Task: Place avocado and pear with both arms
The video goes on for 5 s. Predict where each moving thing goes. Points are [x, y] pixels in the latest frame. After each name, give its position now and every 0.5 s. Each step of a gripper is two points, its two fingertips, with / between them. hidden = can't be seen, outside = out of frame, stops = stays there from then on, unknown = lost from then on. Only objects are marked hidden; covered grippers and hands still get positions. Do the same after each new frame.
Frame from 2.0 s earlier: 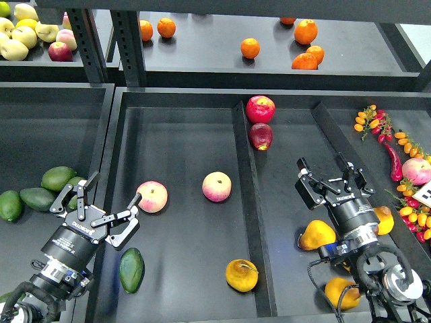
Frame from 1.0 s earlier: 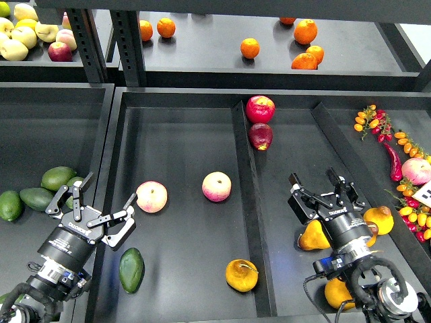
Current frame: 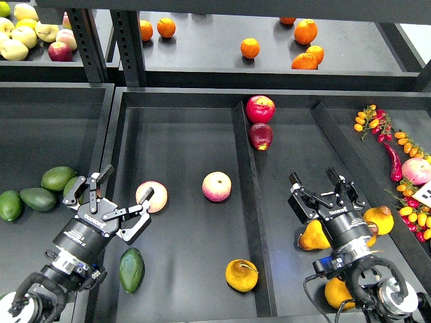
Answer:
green avocado: [131, 270] [131, 270] [131, 270] [131, 270] [131, 270] [131, 270] [131, 270] [131, 270] [131, 270] [136, 264] [153, 222]
robot's left gripper: [125, 162]/[161, 185] [159, 157]/[168, 201] [181, 186]/[164, 223] [160, 239]/[126, 257] [161, 246]/[124, 254] [152, 249]/[114, 254] [145, 258]/[108, 264] [140, 262]/[104, 269] [136, 266]/[109, 272] [136, 267]/[122, 270] [165, 216]/[152, 220]
robot's right gripper: [323, 176]/[291, 180] [320, 175]/[287, 179] [312, 142]/[279, 148] [310, 123]/[277, 129] [310, 122]/[278, 129] [311, 120]/[278, 127] stops

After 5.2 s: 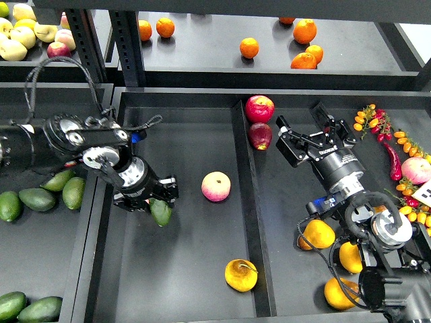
green avocado: [159, 207] [84, 216] [24, 244] [20, 256] [40, 259] [41, 259] [44, 258] stops
robot's left gripper: [149, 195]/[136, 199] [56, 199]/[41, 206] [12, 241]/outside [30, 254]/[15, 265] [43, 254]/[26, 266] [48, 248]/[21, 266] [55, 225]/[22, 249] [74, 136]/[63, 172] [92, 69]/[111, 110] [56, 95]/[94, 121] [41, 137]/[84, 151]
robot's right gripper: [312, 112]/[279, 119] [315, 80]/[280, 86] [311, 82]/[276, 89] [310, 92]/[276, 99] [311, 99]/[277, 105] [310, 99]/[277, 106] [309, 105]/[276, 112] [282, 139]/[250, 153] [294, 165]/[267, 190] [284, 182]/[264, 216] [268, 207]/[266, 248]

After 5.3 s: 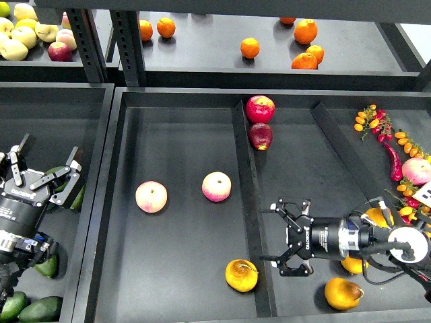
yellow pear: [242, 275] [242, 275] [242, 275] [241, 275] [240, 275] [240, 275] [238, 274] [234, 255] [281, 218] [292, 243] [301, 270]
robot's left gripper: [38, 141]/[81, 153] [45, 145]/[87, 158] [45, 152]/[86, 165] [45, 152]/[87, 165] [49, 155]/[90, 168] [49, 156]/[90, 169] [48, 159]/[89, 172] [49, 160]/[90, 172] [63, 163]/[102, 177] stops
robot's right gripper: [260, 245]/[267, 286] [259, 251]/[267, 289] [256, 251]/[263, 289] [252, 249]/[258, 286] [246, 254]/[250, 281] [247, 262]/[248, 278] [244, 261]/[245, 272] [244, 227]/[243, 237] [295, 211]/[294, 221] [309, 260]/[308, 271] [312, 271]/[311, 285]

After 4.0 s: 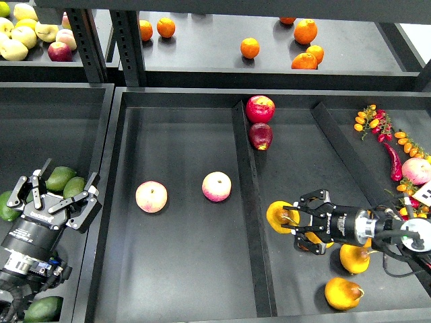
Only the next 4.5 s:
yellow pear: [283, 217] [292, 244] [302, 271] [302, 274] [300, 270] stops
robot's left gripper: [63, 163]/[103, 177] [66, 164]/[105, 178] [63, 163]/[103, 177] [64, 163]/[103, 177] [65, 164]/[105, 178] [69, 165]/[108, 179] [74, 165]/[113, 181] [77, 135]/[116, 152] [82, 121]/[118, 134] [69, 144]/[107, 158]
robot's right gripper: [298, 212]/[296, 223] [309, 261]/[308, 272] [313, 271]/[312, 285] [318, 266]/[316, 289] [333, 247]/[331, 275] [344, 176]/[333, 202] [318, 121]/[294, 148] [278, 110]/[249, 133] [327, 120]/[293, 129] [322, 163]/[287, 172]

